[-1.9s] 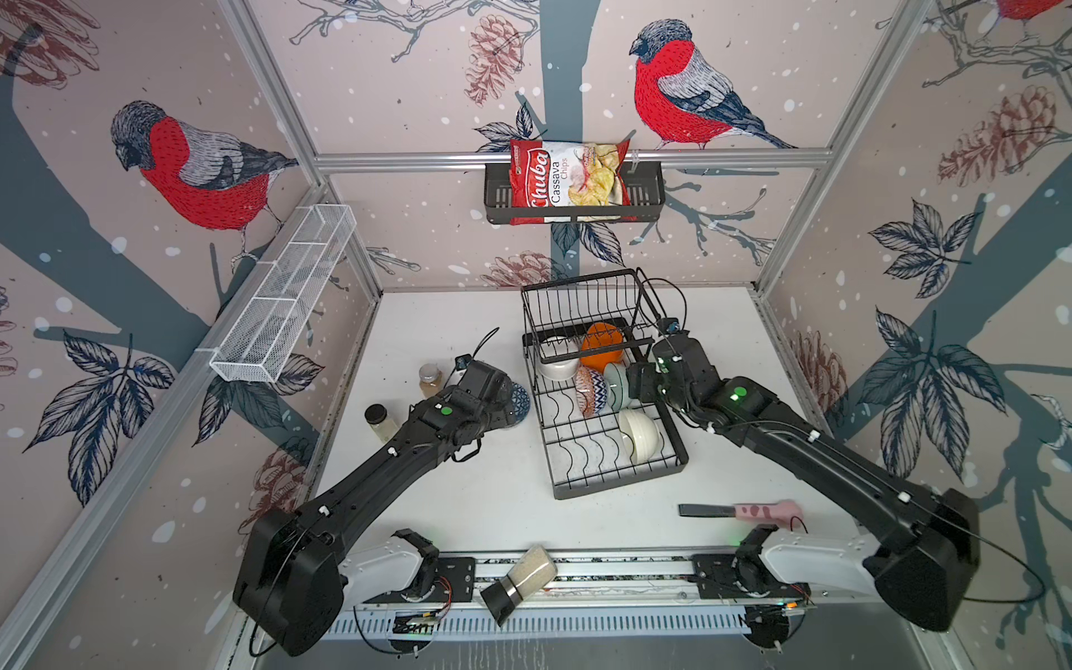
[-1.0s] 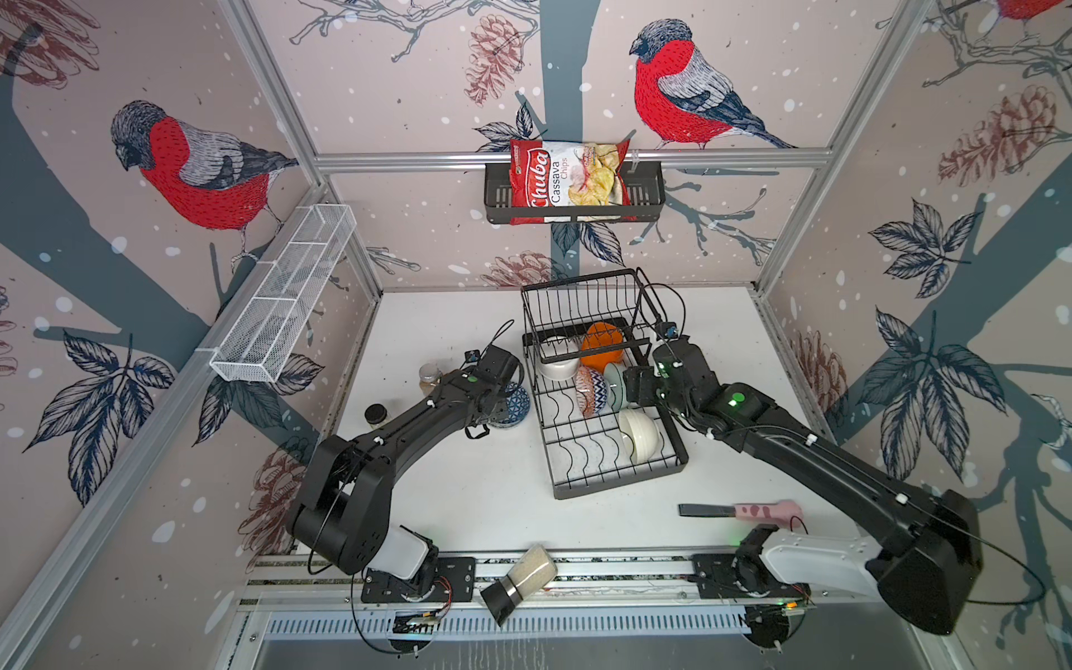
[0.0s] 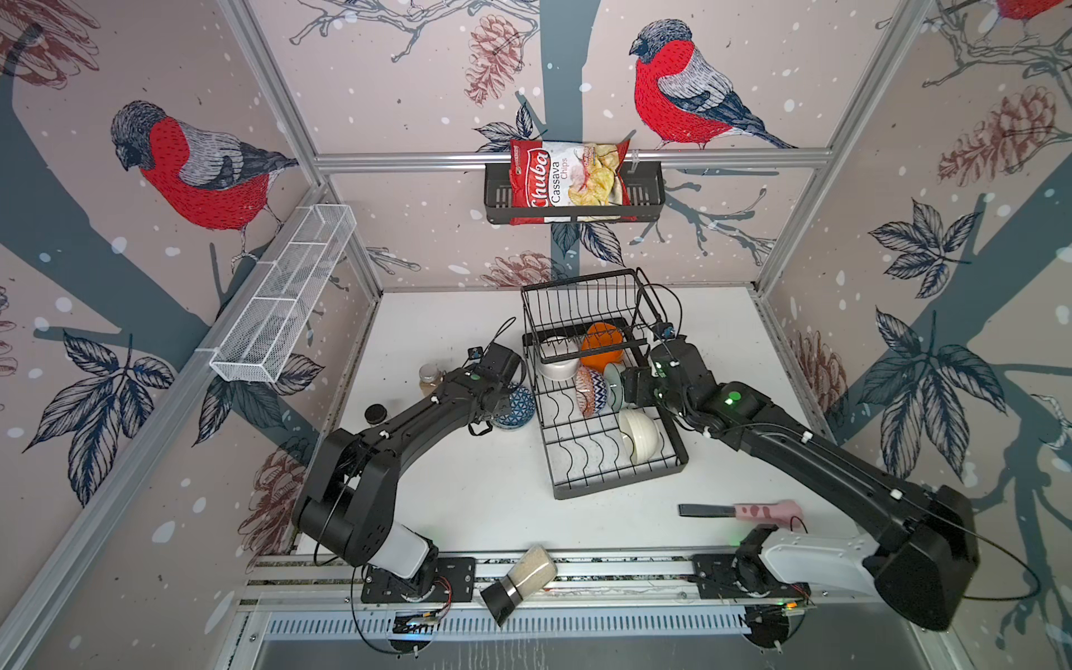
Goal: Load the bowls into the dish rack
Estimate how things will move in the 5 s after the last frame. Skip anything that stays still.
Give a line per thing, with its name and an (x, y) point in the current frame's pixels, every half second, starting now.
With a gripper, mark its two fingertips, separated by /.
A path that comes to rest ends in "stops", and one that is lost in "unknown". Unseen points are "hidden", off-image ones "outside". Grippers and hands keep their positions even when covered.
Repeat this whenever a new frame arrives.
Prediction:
blue patterned bowl: (511, 405) (509, 404) (513, 399) (519, 403) (535, 411) (549, 417) (551, 417) (551, 417) (557, 415) (571, 408) (586, 398)
robot's left gripper: (484, 406)/(486, 406) (482, 401)/(484, 400) (483, 398)/(485, 397) (489, 401)/(492, 401) (515, 412)/(517, 412) (523, 412)/(525, 412) (525, 413)/(527, 413) (526, 411)/(528, 412) (528, 410)/(530, 410) (517, 405)/(543, 405) (515, 424)/(538, 427)
robot's right gripper: (622, 376)/(656, 374) (622, 376)/(656, 374) (615, 378)/(648, 375) (599, 384)/(627, 379) (573, 398)/(598, 392) (565, 408)/(583, 402) (568, 407)/(581, 403) (572, 406)/(574, 406) (573, 406)/(576, 405) (588, 402)/(590, 401) (613, 388)/(615, 388)

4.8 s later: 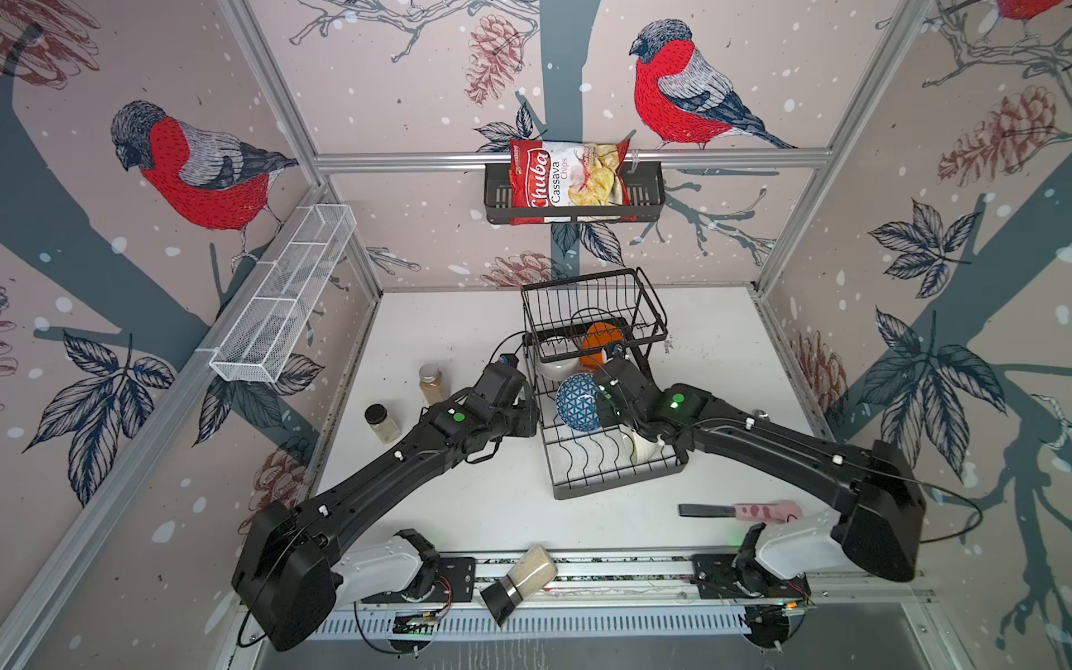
blue patterned bowl: (583, 402) (590, 392) (590, 392) (595, 390) (610, 389) (611, 389) (605, 399) hidden (586, 395) stops
black wire dish rack: (600, 382) (600, 382) (600, 382) (610, 380) (621, 377) stops
robot's left gripper: (515, 412)/(539, 413) (520, 442)/(541, 447) (526, 453)/(545, 460) (540, 455)/(559, 463) (561, 446)/(578, 453) (557, 437)/(574, 444) (526, 420)/(544, 422) (502, 408)/(524, 407) (487, 403)/(518, 401) (479, 402)/(511, 398) (478, 402)/(510, 398)
robot's right gripper: (606, 394)/(609, 394) (616, 386)/(618, 385) (617, 385)/(619, 384) (623, 385)/(625, 385) (637, 383)/(640, 383) (646, 382)/(648, 382) (633, 386)/(635, 385) (623, 389)/(625, 389) (619, 390)/(620, 389) (607, 391)/(609, 390) (609, 389)/(611, 388)

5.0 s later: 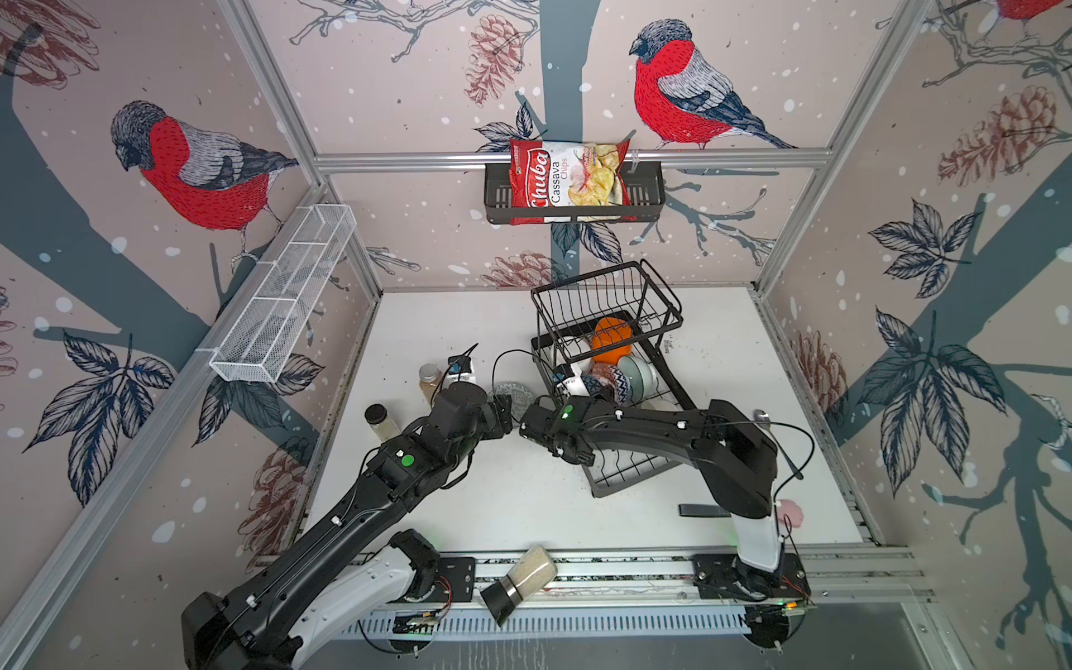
robot's right gripper: (609, 389)/(611, 388) (606, 388)/(608, 387) (602, 386)/(604, 385) (598, 385)/(600, 384) (593, 387)/(595, 386) (586, 396)/(595, 390) (582, 398)/(603, 384) (581, 401)/(608, 386) (577, 402)/(608, 387) (576, 409)/(608, 393) (570, 420)/(601, 403)

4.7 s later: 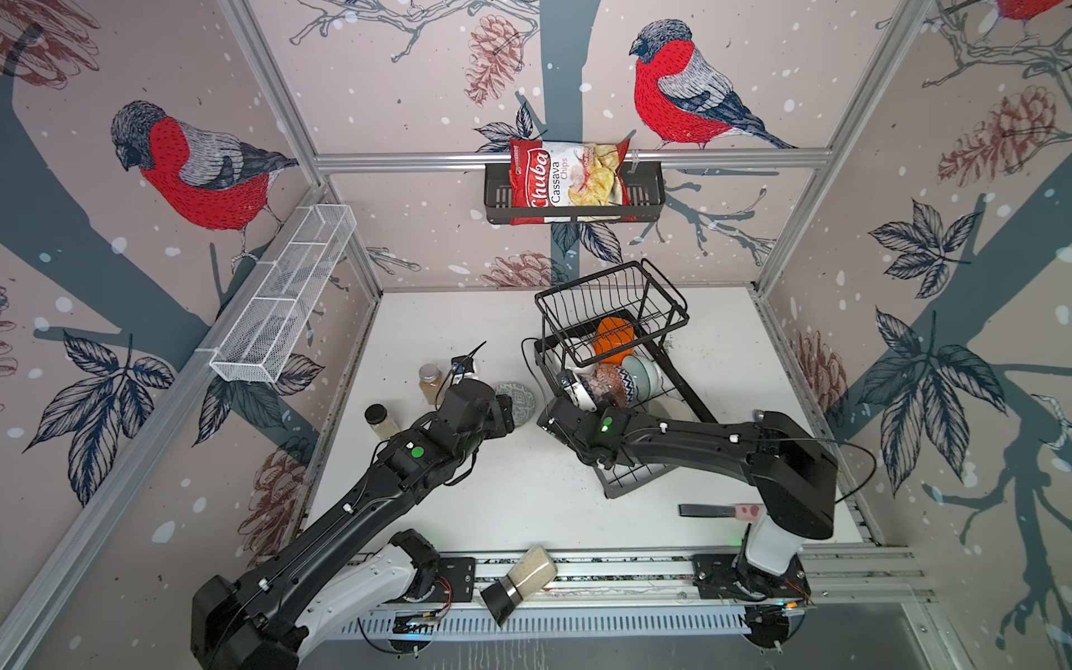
grey-green patterned bowl: (513, 404) (513, 404) (513, 404) (513, 404) (513, 404) (514, 407) (515, 409) (519, 411) (526, 416) (541, 428) (551, 428)
robot's left gripper: (479, 405)/(510, 400) (473, 408)/(504, 401) (471, 421)/(498, 414) (475, 421)/(496, 415) (481, 423)/(496, 419) (488, 420)/(494, 419) (490, 417)/(492, 417) (492, 414)/(494, 414) (501, 417)/(503, 417) (519, 424)/(521, 424) (529, 421)/(531, 421)
robot's right gripper: (574, 414)/(605, 399) (568, 417)/(601, 400) (561, 419)/(594, 400) (564, 418)/(596, 399) (564, 418)/(596, 400) (564, 420)/(595, 401) (561, 420)/(593, 402) (563, 416)/(594, 400) (567, 405)/(598, 392) (560, 408)/(585, 397) (564, 416)/(585, 407)

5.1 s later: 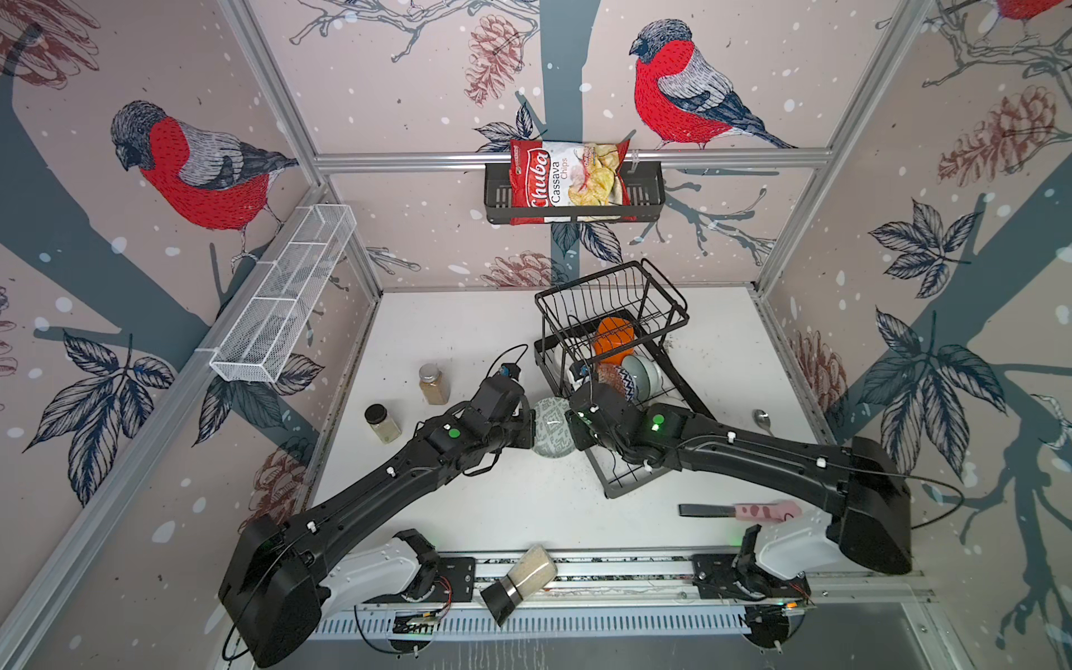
grey-green patterned bowl: (553, 427) (559, 427) (569, 424) (584, 424) (599, 424) (619, 428) (621, 431) hidden hidden hidden hidden
robot's left gripper: (531, 421)/(533, 421) (537, 421)/(539, 422) (542, 417)/(548, 418) (540, 412)/(564, 413) (529, 406)/(564, 408) (528, 404)/(564, 405) (529, 407)/(565, 410) (523, 407)/(559, 410) (528, 404)/(564, 408) (538, 399)/(573, 404) (527, 384)/(561, 386)
robot's right gripper: (566, 416)/(585, 408) (580, 414)/(584, 413) (589, 412)/(592, 411) (607, 412)/(609, 411) (627, 413)/(630, 413) (652, 414)/(654, 413) (659, 416)/(661, 415) (652, 416)/(654, 415) stops

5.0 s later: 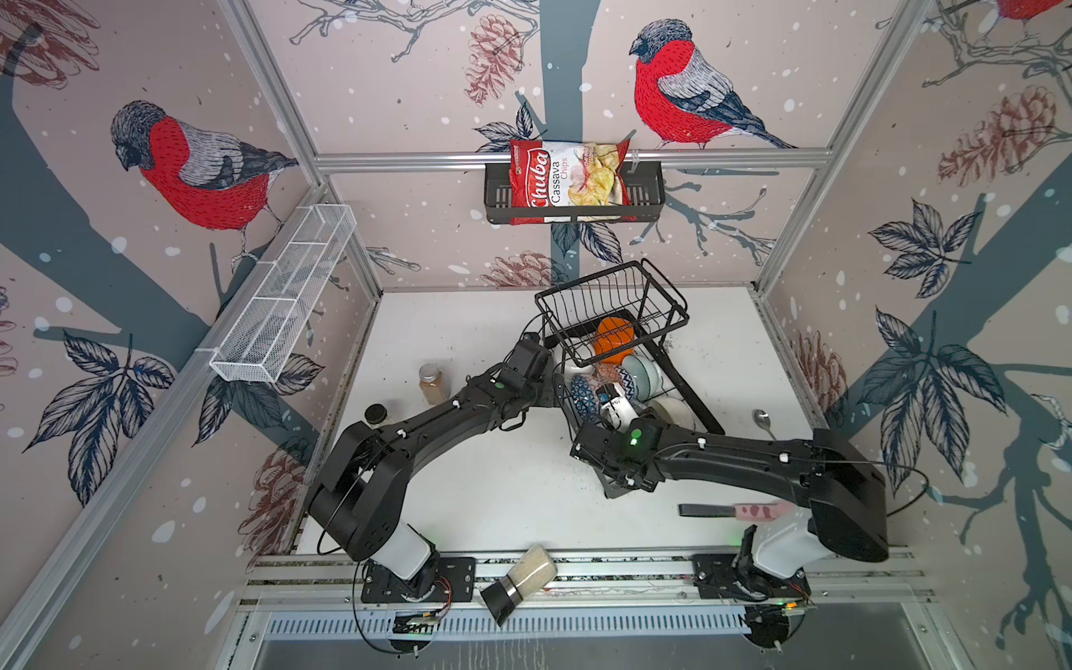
robot's right gripper: (648, 414)/(649, 413) (645, 414)/(647, 413) (648, 413)/(650, 412) (650, 410)/(652, 409) (650, 410)/(652, 409) (646, 411)/(648, 410) (644, 413)/(645, 411) (635, 416)/(636, 415) (626, 421)/(628, 420) (638, 415)/(639, 413) (640, 413)/(641, 412)

